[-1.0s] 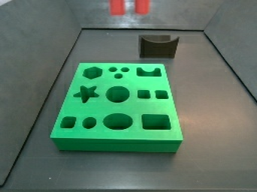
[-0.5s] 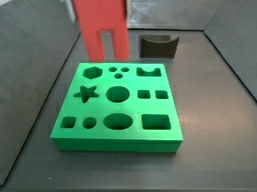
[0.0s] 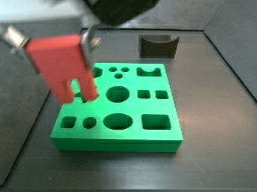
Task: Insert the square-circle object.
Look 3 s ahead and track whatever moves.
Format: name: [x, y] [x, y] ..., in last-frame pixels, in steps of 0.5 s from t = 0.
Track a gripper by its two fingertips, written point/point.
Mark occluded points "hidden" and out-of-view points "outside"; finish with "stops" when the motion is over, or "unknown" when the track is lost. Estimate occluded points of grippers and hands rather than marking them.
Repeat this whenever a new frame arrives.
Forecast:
red two-pronged square-circle peg: [63, 66] [61, 83] [62, 94] [65, 98] [66, 100] [61, 102] [69, 105]
green block with shaped holes: [117, 106] [117, 106] [117, 106] [117, 106] [116, 106] [112, 105] [116, 104]
robot gripper: [38, 73]/[91, 69] [38, 89]/[87, 85] [40, 99]/[86, 96] [43, 102]/[89, 99] [45, 105]/[89, 102] [42, 107]/[85, 104] [51, 110]/[92, 107]

